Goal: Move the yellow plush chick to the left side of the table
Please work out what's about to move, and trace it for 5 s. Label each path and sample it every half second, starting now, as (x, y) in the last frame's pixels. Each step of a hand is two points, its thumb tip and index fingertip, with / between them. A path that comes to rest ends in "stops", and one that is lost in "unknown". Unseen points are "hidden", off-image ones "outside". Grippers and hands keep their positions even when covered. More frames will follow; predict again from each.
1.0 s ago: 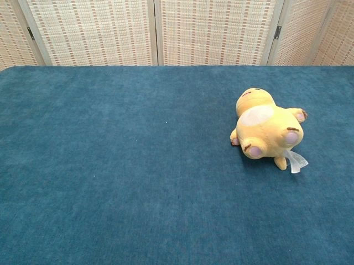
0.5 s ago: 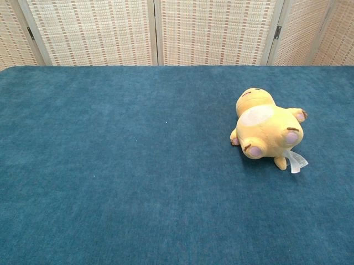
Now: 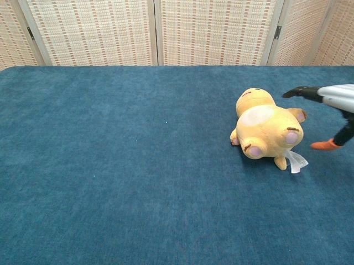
yellow plush chick: (268, 127) (249, 131) (177, 129) (103, 154) (95, 171) (97, 173) (97, 173) (97, 173) (108, 172) (99, 171) (39, 148)
right robot hand: (311, 146)/(283, 96) (263, 149)/(236, 108) (198, 145)/(171, 100) (124, 167)/(97, 123) (115, 188)/(84, 135) (181, 173)/(146, 101) outside outside outside outside outside
left robot hand: outside outside outside outside outside outside outside (74, 190)/(106, 118) (100, 188)/(130, 157) (85, 183)/(113, 155) (10, 165)/(54, 137)

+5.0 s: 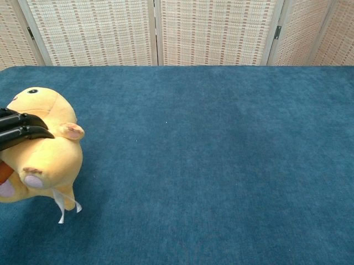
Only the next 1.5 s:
yellow plush chick: (39, 148) (3, 166) (3, 172) (1, 172)
left robot hand: (10, 165)/(54, 137) (0, 184)/(14, 158) (0, 185)/(17, 144) outside

